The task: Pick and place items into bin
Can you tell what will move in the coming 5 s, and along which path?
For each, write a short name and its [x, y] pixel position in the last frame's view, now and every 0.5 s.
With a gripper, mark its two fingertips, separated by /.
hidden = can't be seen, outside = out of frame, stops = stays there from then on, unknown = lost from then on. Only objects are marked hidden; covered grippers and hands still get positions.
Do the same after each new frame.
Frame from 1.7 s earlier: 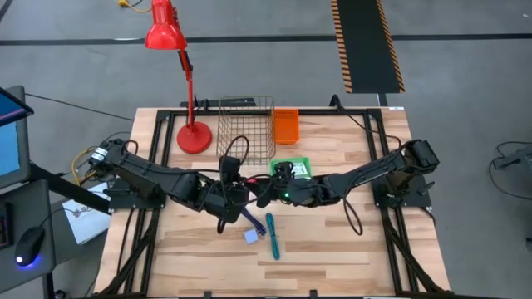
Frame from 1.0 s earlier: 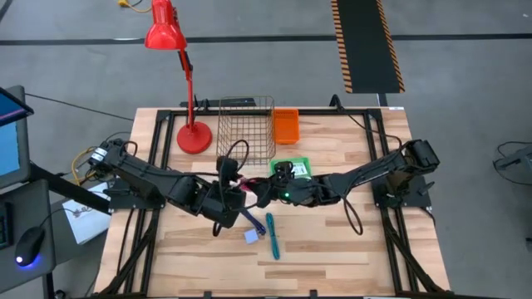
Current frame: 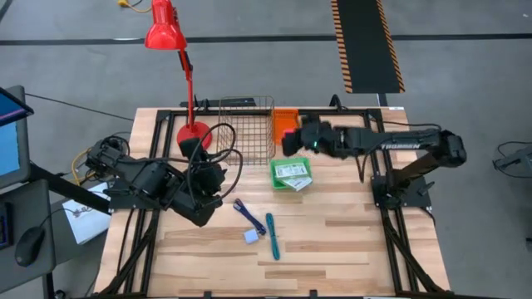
robot's left gripper: [221, 155]/[226, 168] [224, 153]/[230, 166] [226, 151]/[233, 163] [228, 160]/[233, 172] [243, 188]/[248, 199] [246, 215]/[250, 225] [246, 229]/[251, 241] stops
robot's right gripper: [286, 133]/[292, 131] [292, 124]/[298, 121] [290, 119]/[296, 114] [289, 125]/[294, 120] [297, 144]/[301, 140] [301, 175]/[305, 168] [311, 189]/[317, 179] [322, 191]/[326, 179] [325, 196]/[328, 184] stops

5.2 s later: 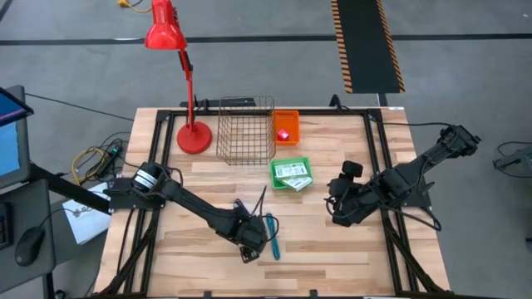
lavender block: hidden hidden hidden hidden hidden [269, 205] [269, 205] [269, 205] [271, 198] [278, 183] [285, 168]
robot's left gripper: [247, 232]/[251, 244] [248, 232]/[251, 242] [253, 237]/[256, 247] [252, 214]/[255, 224] [260, 201]/[263, 212] [262, 200]/[265, 211] [262, 199]/[265, 211] [262, 200]/[265, 211] [264, 203]/[268, 217] [247, 201]/[251, 218] [240, 180]/[245, 198]
robot's right gripper: [324, 198]/[327, 186] [324, 198]/[327, 186] [323, 199]/[326, 187] [315, 204]/[319, 193] [296, 214]/[298, 203] [278, 216]/[282, 204] [271, 213]/[275, 202] [263, 212]/[267, 203] [264, 213]/[266, 208] [270, 218]/[272, 212] [281, 181]/[285, 177]

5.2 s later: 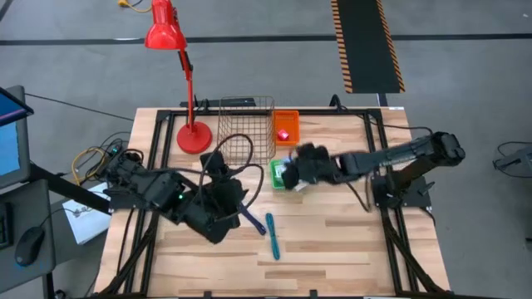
lavender block: [288, 162] [297, 125] [289, 119] [285, 122] [282, 125] stops
dark blue plastic fork: [249, 217] [249, 217] [249, 217] [249, 217] [249, 217] [249, 217] [249, 217] [249, 217] [249, 217] [249, 217] [247, 204]
robot's left gripper: [242, 170]/[247, 187] [245, 137]/[249, 153] [242, 119]/[248, 134] [233, 113]/[241, 128] [205, 119]/[215, 132] [206, 160]/[209, 174] [212, 194]/[209, 208] [227, 207]/[222, 220] [243, 204]/[237, 216] [242, 202]/[236, 212] [239, 204]/[239, 204]
robot's right gripper: [285, 164]/[289, 161] [296, 124]/[300, 121] [287, 121]/[291, 118] [282, 120]/[292, 113] [276, 126]/[285, 119] [262, 173]/[275, 167] [261, 210]/[274, 205] [284, 202]/[299, 198] [302, 190]/[318, 184] [306, 188]/[322, 182] [307, 189]/[322, 182]

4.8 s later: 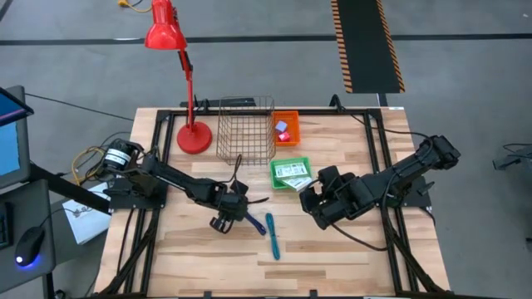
dark blue plastic fork: [249, 217] [243, 185] [236, 154] [236, 136] [241, 153] stops
teal plastic knife: [273, 236] [276, 233] [280, 231] [280, 231] [280, 231] [280, 231] [280, 231] [280, 231] [280, 231] [278, 219] [266, 170]
robot's left gripper: [241, 204]/[238, 210] [235, 196]/[235, 196] [223, 157]/[223, 157] [225, 142]/[225, 143] [226, 139]/[231, 146] [244, 158]/[245, 168] [252, 178]/[250, 187] [235, 180]/[233, 189] [224, 187]/[223, 196] [213, 184]/[212, 194] [199, 156]/[200, 166]
robot's right gripper: [307, 189]/[322, 182] [307, 188]/[323, 182] [307, 186]/[323, 179] [307, 181]/[323, 175] [307, 181]/[323, 175] [308, 188]/[323, 182] [300, 209]/[316, 205] [274, 225]/[289, 223] [271, 229]/[285, 228] [273, 220]/[275, 220] [266, 161]/[266, 160]

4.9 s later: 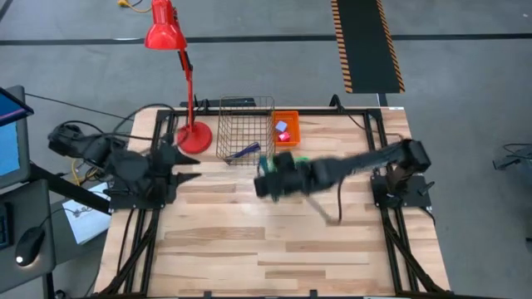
teal plastic knife: [268, 175] [258, 147] [250, 125] [250, 129] [250, 133] stops
robot's left gripper: [202, 163]/[203, 173] [190, 137]/[194, 146] [189, 136]/[193, 145] [188, 153]/[186, 164] [176, 162]/[172, 172] [184, 174]/[180, 182] [198, 180]/[195, 188] [203, 173]/[201, 181] stops
robot's right gripper: [266, 177]/[267, 176] [261, 119]/[261, 119] [246, 119]/[250, 117] [235, 119]/[241, 117] [238, 142]/[239, 135] [302, 151]/[305, 139] [349, 164]/[348, 151] [350, 188]/[346, 177] [347, 200]/[343, 190] [342, 203]/[338, 194] [342, 203]/[338, 194]

